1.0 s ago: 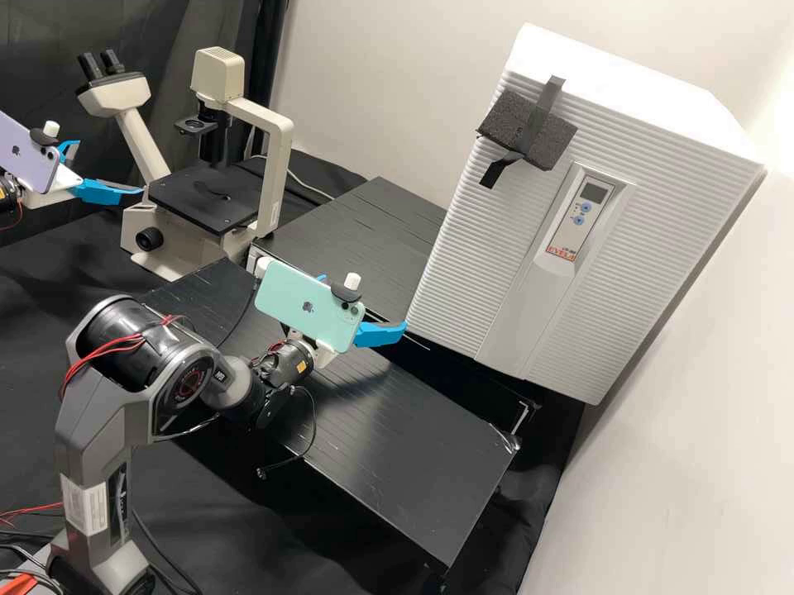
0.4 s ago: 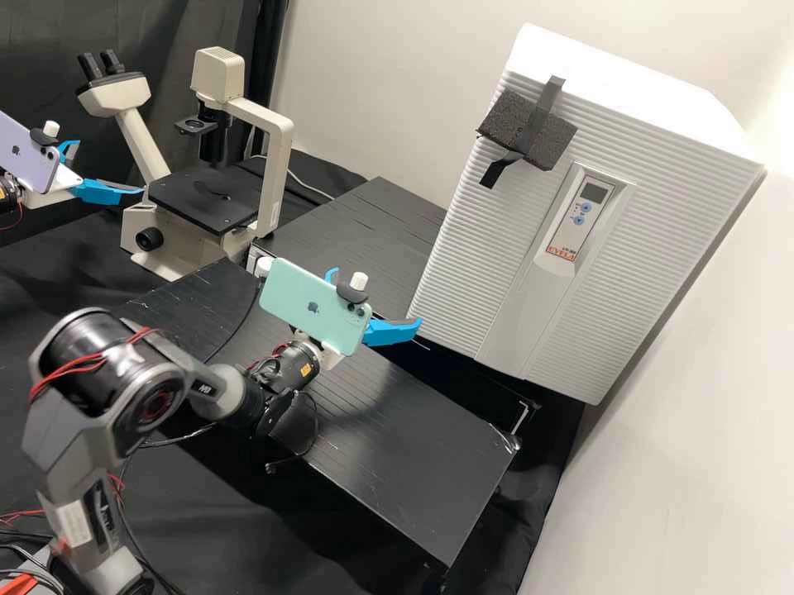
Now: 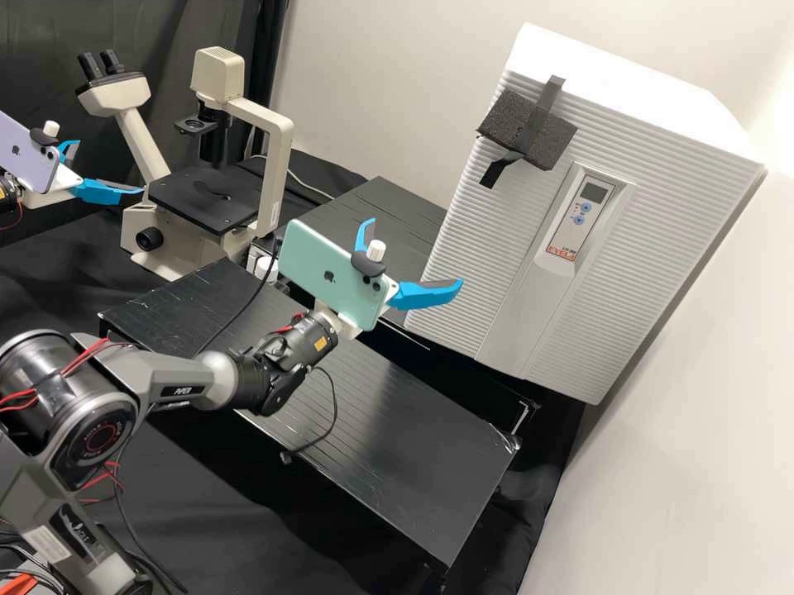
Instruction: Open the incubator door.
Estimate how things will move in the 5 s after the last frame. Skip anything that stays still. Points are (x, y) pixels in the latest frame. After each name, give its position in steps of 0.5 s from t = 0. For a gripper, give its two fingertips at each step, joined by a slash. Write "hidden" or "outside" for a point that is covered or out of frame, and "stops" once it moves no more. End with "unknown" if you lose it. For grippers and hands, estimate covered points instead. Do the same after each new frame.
robot's right gripper: (455, 292)/(364, 228) (479, 249)/(396, 181) (484, 239)/(406, 179) (472, 231)/(439, 203) (475, 235)/(441, 208) (475, 236)/(442, 208) (479, 239)/(446, 211) (476, 238)/(443, 210) (476, 240)/(442, 214) (478, 245)/(443, 218) (496, 292)/(412, 220)

